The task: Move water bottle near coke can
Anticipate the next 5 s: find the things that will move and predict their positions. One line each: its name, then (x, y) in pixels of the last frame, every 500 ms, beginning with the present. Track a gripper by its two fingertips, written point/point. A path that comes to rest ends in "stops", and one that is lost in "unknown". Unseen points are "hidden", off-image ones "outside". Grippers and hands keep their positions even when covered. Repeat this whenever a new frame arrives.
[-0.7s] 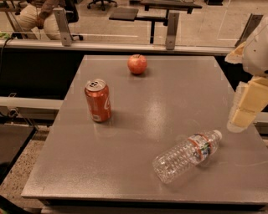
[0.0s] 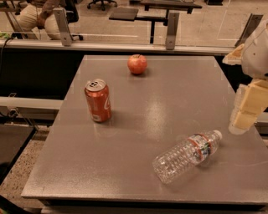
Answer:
clear plastic water bottle: (187, 156) (187, 156) (187, 156) (187, 156) (186, 155) (178, 145) (164, 132) (146, 122) (134, 118) (128, 116) (126, 112)
robot gripper: (223, 61)/(235, 132) (212, 77)/(237, 146) (201, 93)/(238, 161) (190, 113)/(224, 170) (187, 135)/(204, 163) (181, 126)/(196, 152) (167, 116)/(180, 139) (151, 106)/(162, 128) (139, 103)/(151, 124) (133, 101)/(143, 121) (131, 98)/(141, 117)

